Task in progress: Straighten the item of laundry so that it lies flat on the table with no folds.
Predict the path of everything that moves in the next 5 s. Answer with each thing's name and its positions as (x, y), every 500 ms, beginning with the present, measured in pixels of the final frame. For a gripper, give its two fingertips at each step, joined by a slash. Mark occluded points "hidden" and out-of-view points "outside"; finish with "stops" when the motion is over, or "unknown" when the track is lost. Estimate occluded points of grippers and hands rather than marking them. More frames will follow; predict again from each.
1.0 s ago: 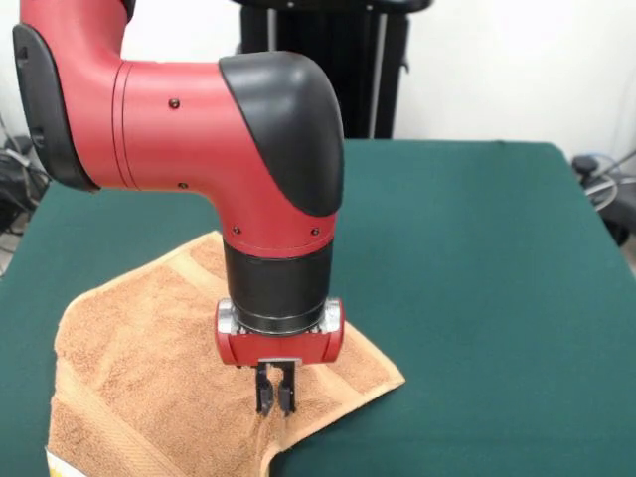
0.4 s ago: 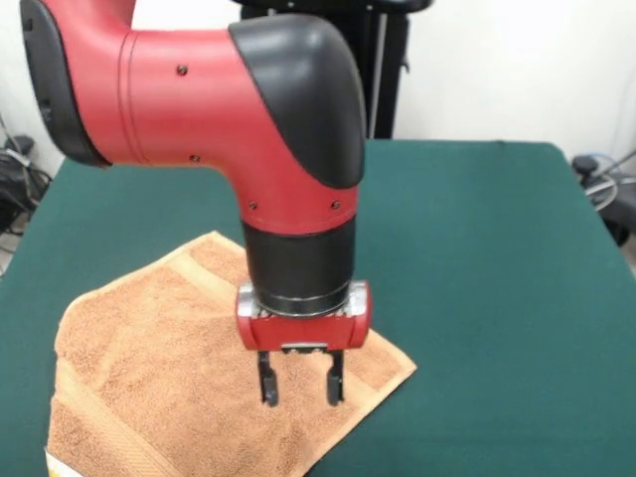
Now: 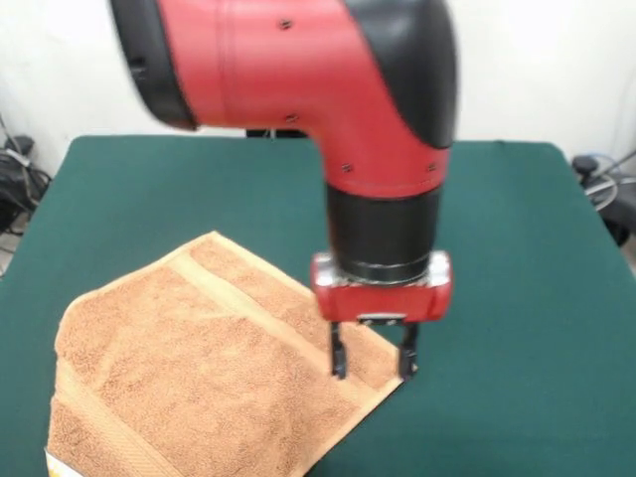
gripper: (399, 379)/(351, 380) (432, 388)/(383, 388) (290, 437)/(241, 430) (169, 457)/(119, 446) (165, 444)/(113, 435) (174, 433)/(120, 425) (173, 432)/(122, 426) (215, 410)/(169, 405) (274, 372)/(232, 370) (367, 352)/(324, 353) (382, 389)/(341, 390)

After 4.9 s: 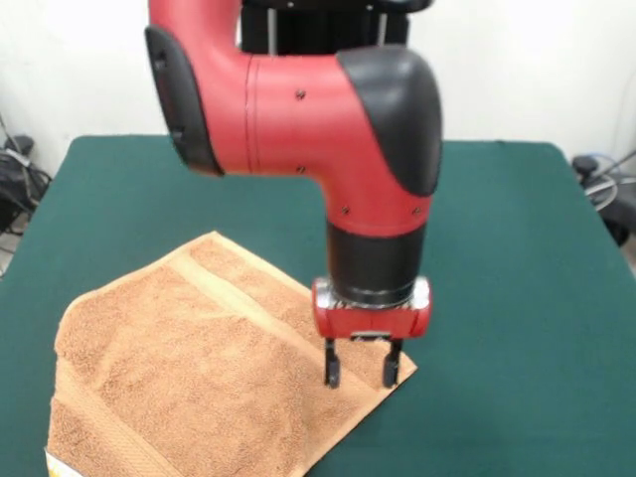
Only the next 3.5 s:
gripper: (391, 382)/(349, 383) (369, 399)/(327, 399) (368, 403)/(326, 402) (327, 413)/(327, 413) (325, 423)/(320, 422) (344, 430)/(301, 428) (343, 429)/(300, 427) (336, 460)/(290, 457)

